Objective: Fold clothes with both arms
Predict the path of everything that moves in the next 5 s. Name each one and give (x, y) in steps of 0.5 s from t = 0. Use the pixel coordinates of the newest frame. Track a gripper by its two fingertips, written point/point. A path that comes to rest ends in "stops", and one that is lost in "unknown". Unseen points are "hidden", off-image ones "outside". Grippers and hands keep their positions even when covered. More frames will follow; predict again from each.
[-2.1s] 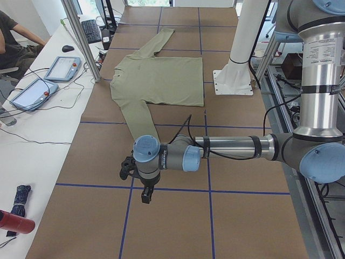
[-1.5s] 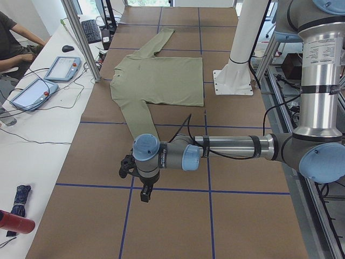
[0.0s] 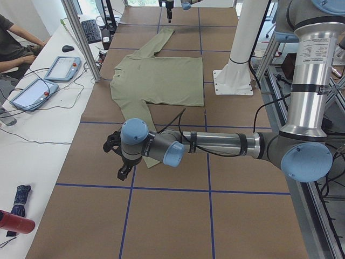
robot's right gripper: (170, 22)/(169, 18) (169, 31)/(168, 27) (169, 28)/(168, 24) (168, 28)/(166, 24) (168, 29)/(167, 25) (169, 30)/(168, 26) (170, 31)/(169, 27) stops

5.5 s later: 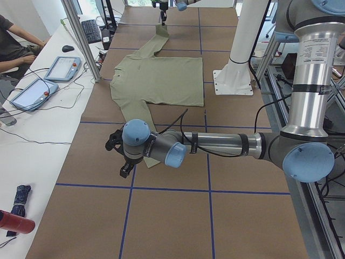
robot's left gripper: (127, 173)/(139, 157) (128, 173)/(139, 156) (127, 172)/(139, 156) (127, 173)/(139, 156) (127, 172)/(138, 155) (126, 171)/(137, 154) (126, 172)/(137, 155) (127, 173)/(137, 156) (128, 170)/(136, 154) (145, 162)/(146, 146) (157, 161)/(154, 146)
robot's right gripper: (165, 27)/(165, 26) (154, 31)/(154, 30) (145, 41)/(145, 41) (144, 62)/(144, 62) (153, 77)/(153, 76) (155, 83)/(155, 83) (159, 92)/(157, 89) (158, 89)/(155, 83) (151, 70)/(150, 63) (152, 45)/(151, 39) (152, 33)/(150, 27)

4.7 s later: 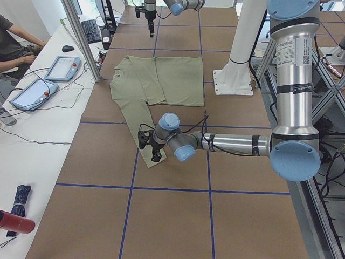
olive green long-sleeve shirt: (153, 90) (153, 90) (153, 90) (153, 90) (153, 90) (153, 89) (153, 89) (153, 88) (153, 86) (154, 84) (156, 81)
robot's left gripper: (151, 160)/(150, 145) (159, 162)/(155, 148) (160, 166)/(156, 152) (159, 166)/(156, 153) (159, 166)/(156, 156) (158, 164)/(156, 158) (157, 158)/(157, 157) (157, 143)/(157, 142) (144, 113)/(144, 112) (137, 83)/(136, 82) (136, 54)/(136, 54)
robot's right gripper: (152, 39)/(151, 32) (152, 32)/(150, 26) (153, 32)/(151, 26) (154, 31)/(152, 25) (154, 31)/(152, 25) (154, 30)/(152, 24) (155, 30)/(153, 24) (159, 27)/(157, 21) (166, 25)/(165, 19) (172, 23)/(171, 17) (173, 22)/(172, 16)

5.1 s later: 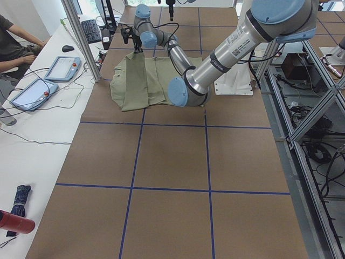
robot's left gripper: (139, 51)/(139, 51) (150, 50)/(150, 50) (155, 48)/(155, 48) (158, 51)/(157, 44) (160, 57)/(158, 46) (165, 68)/(164, 57) (171, 76)/(172, 65) (174, 77)/(175, 66) stops
robot's right gripper: (172, 22)/(172, 16) (172, 22)/(171, 16) (171, 23)/(171, 17) (170, 23)/(170, 17) (169, 24)/(169, 18) (173, 35)/(173, 30) (189, 48)/(189, 42) (202, 54)/(202, 49) (203, 61)/(202, 56) stops

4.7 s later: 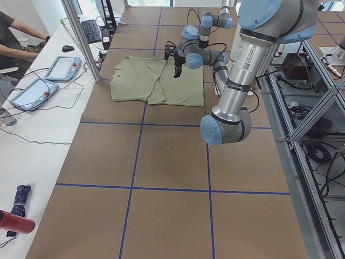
robot's left gripper: (175, 78)/(175, 66) (175, 77)/(176, 66) (175, 77)/(176, 66) (179, 80)/(179, 68) (200, 89)/(197, 78) (204, 104)/(201, 95) (204, 106)/(201, 98) (204, 106)/(201, 98) (203, 106)/(201, 100) (202, 105)/(201, 102) (202, 102)/(202, 102)
robot's right gripper: (201, 62)/(201, 57) (201, 61)/(201, 59) (201, 60)/(201, 60) (201, 59)/(201, 58) (201, 57)/(201, 56) (200, 56)/(200, 56) stops

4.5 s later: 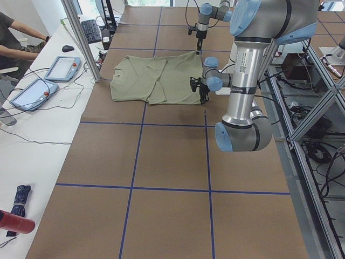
olive green long-sleeve shirt: (158, 79) (159, 78) (160, 76) (164, 75) (174, 74) (171, 76) (168, 77) (164, 78) (161, 78) (159, 79) (157, 79)
robot's left gripper: (202, 105)/(201, 102) (202, 102)/(202, 101) (202, 96)/(202, 96) (210, 87)/(209, 87) (222, 78)/(222, 78) (219, 79)/(219, 79) (204, 81)/(204, 81) (188, 81)/(187, 81) (169, 83)/(169, 83) (154, 91)/(154, 91) (148, 96)/(148, 96)
robot's right gripper: (198, 55)/(198, 55) (198, 55)/(198, 54) (199, 52)/(199, 52) (207, 45)/(207, 45) (216, 38)/(216, 38) (209, 37)/(209, 37) (195, 37)/(195, 37) (176, 39)/(176, 38) (158, 41)/(158, 41) (148, 47)/(148, 47) (145, 48)/(146, 47)

